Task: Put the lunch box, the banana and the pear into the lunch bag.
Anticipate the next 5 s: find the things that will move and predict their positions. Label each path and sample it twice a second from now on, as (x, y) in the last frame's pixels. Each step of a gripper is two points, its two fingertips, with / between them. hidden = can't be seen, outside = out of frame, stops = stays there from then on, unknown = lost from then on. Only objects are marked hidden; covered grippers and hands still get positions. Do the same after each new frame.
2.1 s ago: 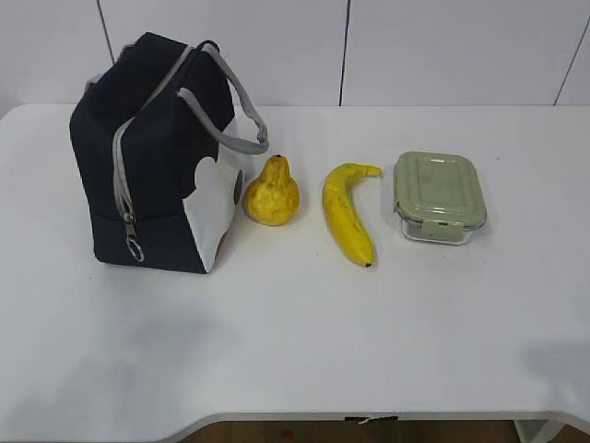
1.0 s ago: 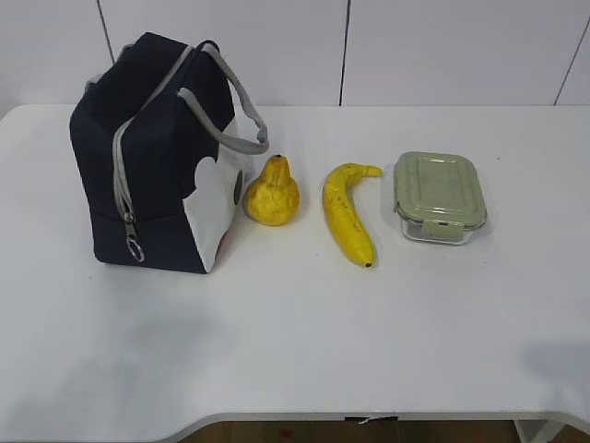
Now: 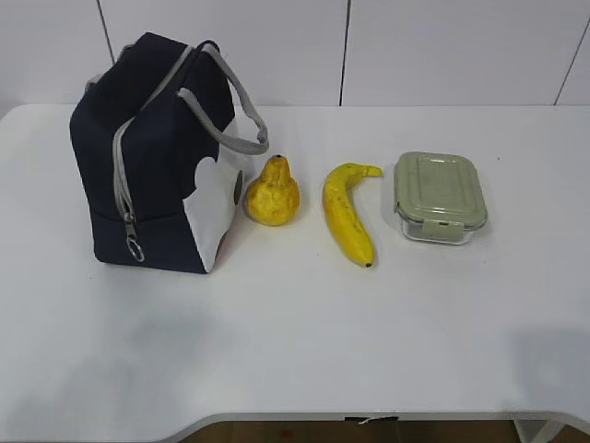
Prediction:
robot's right gripper: outside outside outside (559, 173)/outside (510, 141)/(561, 160) (488, 137)/(533, 150) (492, 159)/(525, 176) (484, 156)/(510, 176) (472, 181)/(495, 200) (462, 182)/(482, 203) (460, 183)/(480, 203)

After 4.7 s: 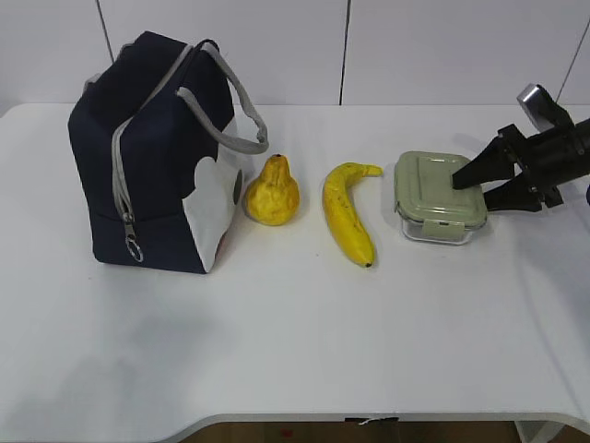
green-lidded lunch box: (440, 197) (439, 197) (436, 196) (435, 196) (434, 196) (438, 189) (448, 161) (457, 129) (460, 117) stops
robot's left gripper: outside outside outside outside outside outside outside outside outside/(7, 26) (77, 39)/(105, 28) (107, 78)/(134, 70)
robot's right gripper: (460, 183)/(480, 203) (460, 184)/(479, 204) (457, 184)/(473, 203) (457, 183)/(472, 200) (457, 182)/(470, 199) (459, 167)/(473, 184) (470, 146)/(485, 163) (482, 102)/(498, 123) (484, 96)/(500, 118) stops

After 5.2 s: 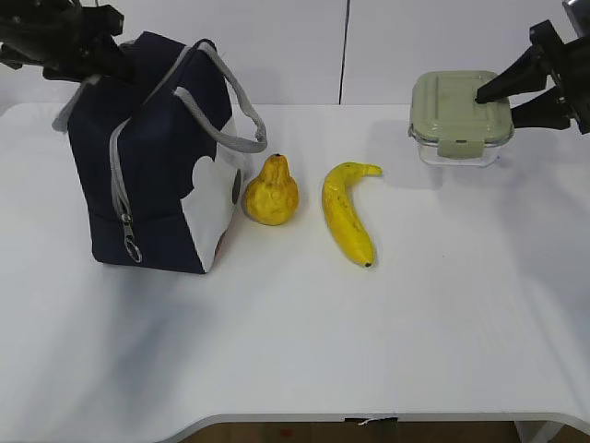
navy lunch bag: (157, 155) (164, 150) (140, 131) (175, 142) (184, 140) (181, 135) (169, 131) (159, 128) (211, 151) (177, 141) (167, 142)
yellow pear: (272, 194) (272, 194) (272, 194) (272, 194) (274, 194) (276, 195) (276, 195) (277, 195) (301, 200) stops
yellow banana: (346, 212) (346, 212) (346, 212) (346, 212) (346, 212) (346, 212) (346, 212) (346, 212) (352, 213) (358, 212) (358, 212)
green-lidded lunch box: (460, 117) (456, 107) (391, 83) (308, 55) (264, 77) (238, 105) (216, 125) (196, 145) (215, 186) (182, 185) (171, 185)
robot's left gripper: (119, 83)/(135, 79) (140, 74)/(140, 74) (133, 40)/(133, 40) (172, 46)/(172, 46) (186, 43)/(186, 43) (195, 30)/(195, 30) (195, 27)/(195, 27) (196, 26)/(197, 26) (182, 32)/(182, 32) (121, 37)/(121, 37) (111, 44)/(111, 44)
robot's right gripper: (484, 97)/(500, 119) (478, 85)/(494, 109) (412, 58)/(430, 85) (324, 12)/(347, 42) (290, 61)/(315, 86) (233, 87)/(260, 108) (194, 90)/(221, 108) (163, 94)/(191, 112) (152, 86)/(187, 108) (195, 73)/(230, 86) (308, 75)/(346, 71)

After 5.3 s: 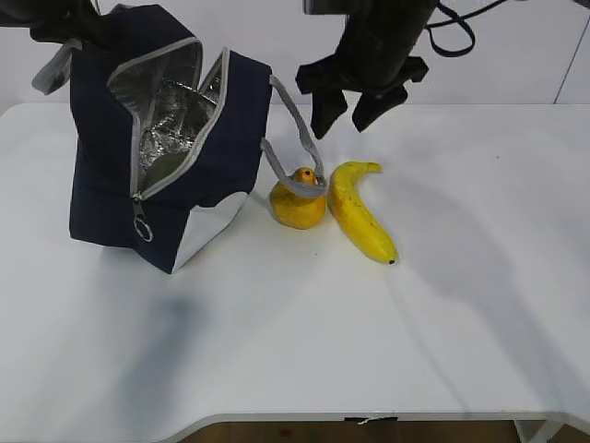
navy lunch bag: (163, 143) (162, 143) (162, 143) (162, 143) (162, 143) (163, 143) (170, 143) (183, 144) (190, 145) (192, 146) (176, 143)
yellow banana: (358, 212) (358, 212) (358, 212) (358, 212) (358, 202) (378, 140) (343, 67) (259, 81) (204, 124) (185, 140) (172, 144)
green-lidded lunch box: (166, 185) (165, 185) (165, 185) (165, 185) (165, 185) (165, 185) (171, 182) (183, 180) (192, 180) (194, 181) (177, 183)
robot's left gripper: (109, 45)/(109, 45) (107, 46)/(107, 46) (107, 46)/(107, 46) (107, 46)/(107, 46) (107, 45)/(107, 45) (107, 44)/(107, 44) (116, 41)/(116, 41) (146, 39)/(146, 39) (152, 37)/(152, 37) (154, 38)/(154, 38) (138, 42)/(138, 42)
robot's right gripper: (321, 132)/(357, 126) (347, 175)/(383, 165) (349, 196)/(383, 185) (341, 212)/(375, 203) (348, 223)/(368, 217) (361, 160)/(382, 154) (341, 50)/(366, 50) (225, 73)/(249, 77) (192, 126)/(215, 128) (165, 103)/(205, 110) (237, 41)/(279, 39)

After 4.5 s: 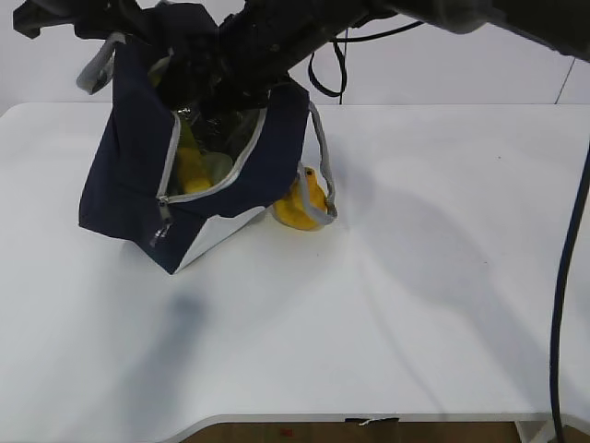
navy lunch bag: (192, 146) (176, 143) (160, 144) (136, 152) (132, 155) (132, 156) (134, 156) (135, 156) (135, 156) (136, 156) (147, 151)
yellow pear: (299, 200) (299, 200) (299, 200) (299, 200) (299, 200) (299, 200) (300, 200) (300, 200) (300, 200) (305, 200) (269, 159)
yellow banana: (184, 140) (171, 144) (165, 141) (147, 134) (142, 133) (141, 132) (141, 132) (141, 132) (141, 132) (141, 132) (149, 135)
green-lidded lunch box: (194, 181) (177, 183) hidden hidden hidden hidden hidden hidden hidden hidden hidden
robot's left gripper: (154, 38)/(154, 38) (136, 43)/(137, 43) (97, 44)/(97, 44) (63, 67)/(63, 67) (65, 78)/(65, 78) (74, 76)/(74, 76) (81, 75)/(81, 75) (84, 74)/(85, 74) (86, 73)/(86, 73) (93, 73)/(93, 73) (109, 71)/(109, 71)
robot's right gripper: (165, 102)/(205, 109) (241, 40)/(282, 37) (300, 86)/(340, 77) (338, 125)/(374, 110) (320, 123)/(356, 115) (305, 162)/(338, 155) (291, 185)/(323, 174) (292, 186)/(323, 174) (296, 190)/(319, 181) (303, 188)/(321, 181) (321, 145)/(339, 136)

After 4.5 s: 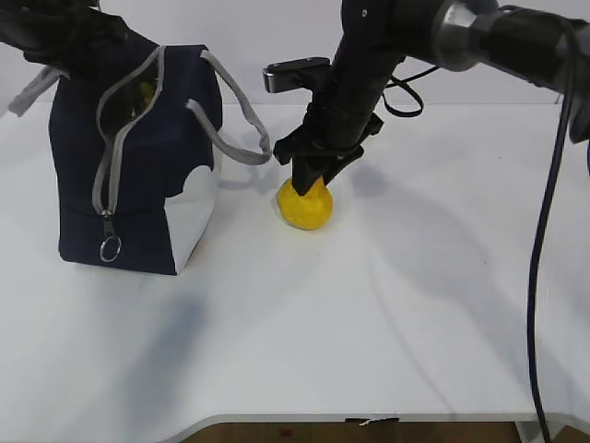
navy lunch bag: (136, 156) (147, 151) (158, 146) (168, 141) (169, 141) (164, 142) (156, 144) (156, 145) (157, 145) (183, 142) (239, 142)
yellow pear: (305, 200) (268, 157) (230, 113) (192, 70) hidden hidden hidden hidden hidden (212, 140) (245, 139)
yellow banana: (141, 132) (150, 136) (158, 139) (167, 143) (162, 143) (156, 140) (151, 136) (151, 136) (152, 137) (153, 140) hidden
robot's left gripper: (93, 73)/(94, 73) (110, 70)/(110, 70) (123, 45)/(123, 45) (127, 44)/(127, 44) (130, 44)/(131, 44) (107, 51)/(107, 51) (98, 54)/(98, 54) (98, 54)/(98, 54) (104, 55)/(104, 55) (156, 54)/(156, 54) (221, 53)/(221, 53)
robot's right gripper: (303, 187)/(321, 180) (321, 142)/(340, 133) (299, 64)/(320, 58) (204, 52)/(225, 44) (182, 93)/(218, 76) (258, 29)/(297, 22) (249, 49)/(284, 51) (234, 83)/(268, 90) (242, 103)/(250, 105) (251, 83)/(252, 83) (285, 54)/(286, 54)

